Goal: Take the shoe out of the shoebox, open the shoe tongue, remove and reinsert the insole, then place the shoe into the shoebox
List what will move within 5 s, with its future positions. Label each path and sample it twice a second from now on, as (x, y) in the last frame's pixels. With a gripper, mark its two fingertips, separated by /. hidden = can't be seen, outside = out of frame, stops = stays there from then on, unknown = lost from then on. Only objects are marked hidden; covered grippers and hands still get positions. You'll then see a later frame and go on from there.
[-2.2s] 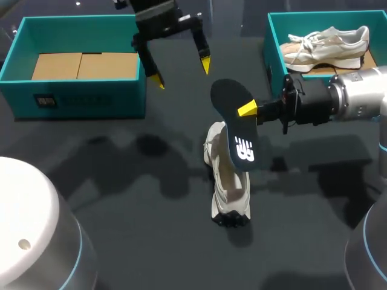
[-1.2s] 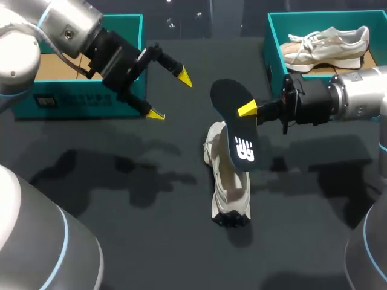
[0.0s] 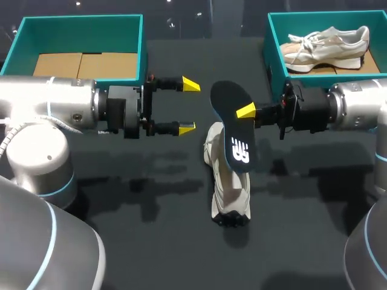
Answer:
black insole: (235, 125) (229, 128) (227, 131) (226, 132) (224, 133) (217, 137) (207, 148) (201, 159) (207, 174) (213, 188) (223, 201)
robot's left gripper: (199, 91)/(195, 125) (211, 95)/(207, 124) (221, 106)/(219, 118) (225, 110)/(224, 118) (229, 115)/(228, 116) (222, 116)/(221, 118) (209, 128)/(209, 129) (206, 137)/(206, 139) (209, 153)/(209, 155) (216, 166)/(216, 169) (225, 178)/(225, 180)
robot's right gripper: (236, 115)/(236, 117) (230, 117)/(230, 119) (227, 121)/(227, 123) (227, 122)/(227, 124) (227, 123)/(226, 125) (240, 120)/(239, 137) (249, 114)/(247, 138) (253, 128)/(254, 141) (271, 153)/(276, 148) (275, 177)/(277, 155) (274, 179)/(275, 154)

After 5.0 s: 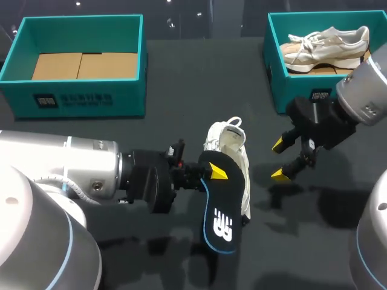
black insole: (223, 201) (232, 201) (236, 197) (237, 197) (237, 197) (235, 197) (235, 190) (234, 185) (236, 187) (238, 187) (239, 185)
robot's left gripper: (225, 178)/(225, 180) (233, 183)/(233, 185) (236, 183)/(236, 185) (239, 185)/(238, 187) (235, 184)/(234, 187) (233, 185)/(232, 187) (233, 184)/(233, 186) (234, 179)/(234, 182) (238, 181)/(238, 183) (244, 182)/(243, 184) (245, 181)/(244, 183)
robot's right gripper: (274, 179)/(275, 154) (272, 193)/(272, 161) (270, 198)/(270, 168) (265, 197)/(268, 169) (260, 202)/(263, 174) (257, 203)/(259, 175) stops

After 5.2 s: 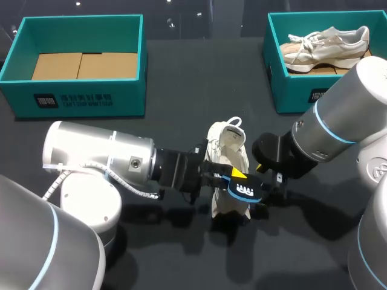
black insole: (239, 185) (239, 182) (239, 179) (237, 177) (235, 174) (235, 172) (234, 174) (234, 178) (234, 175) (233, 172) (233, 170)
robot's left gripper: (245, 180)/(245, 182) (246, 179)/(246, 181) (245, 177)/(245, 179) (241, 176)/(241, 178) (238, 174)/(237, 176) (236, 173)/(236, 175) (238, 170)/(237, 176) (242, 168)/(241, 180) (242, 176)/(242, 178) (237, 173)/(237, 175) (241, 165)/(240, 180)

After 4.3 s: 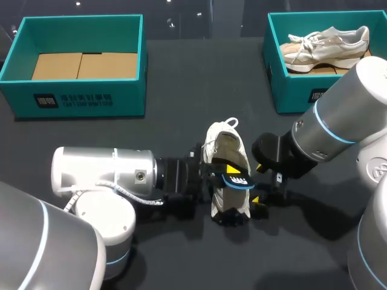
black insole: (233, 172) (233, 171) (233, 169) (233, 167) stops
robot's left gripper: (239, 175)/(239, 177) (240, 169)/(240, 175) (240, 168)/(239, 183) (237, 177)/(237, 179) (236, 171)/(235, 174) (240, 167)/(239, 179) (236, 173)/(236, 175) (237, 169)/(237, 177) (233, 180)/(233, 182) (235, 177)/(234, 179) (235, 177)/(234, 184)

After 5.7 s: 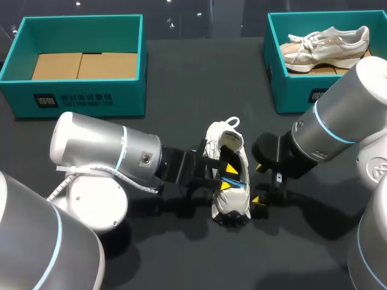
robot's left gripper: (235, 176)/(233, 184) (228, 176)/(225, 186) (212, 172)/(207, 183) (192, 160)/(184, 171) (168, 152)/(167, 152) (168, 154)/(168, 154) (196, 152)/(196, 152) (216, 155)/(216, 155) (220, 174)/(220, 174) (223, 182)/(223, 182) (232, 182)/(232, 182)
robot's right gripper: (256, 203)/(259, 175) (257, 203)/(260, 175) (283, 201)/(287, 173) (295, 197)/(301, 170) (295, 197)/(301, 170) (307, 197)/(313, 171) (328, 199)/(333, 172) stops

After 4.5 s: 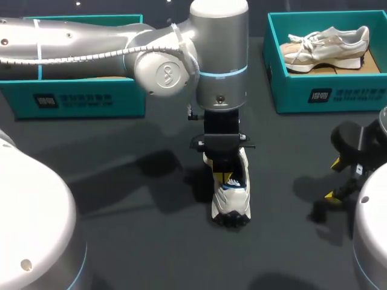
robot's left gripper: (223, 181)/(223, 181) (231, 183)/(231, 183) (228, 193)/(228, 193) (238, 193)/(238, 193) (234, 202)/(234, 202) (238, 189)/(238, 189) (224, 199)/(224, 199) (234, 189)/(234, 189) (232, 170)/(232, 170) (232, 168)/(228, 169) (243, 164)/(216, 169)

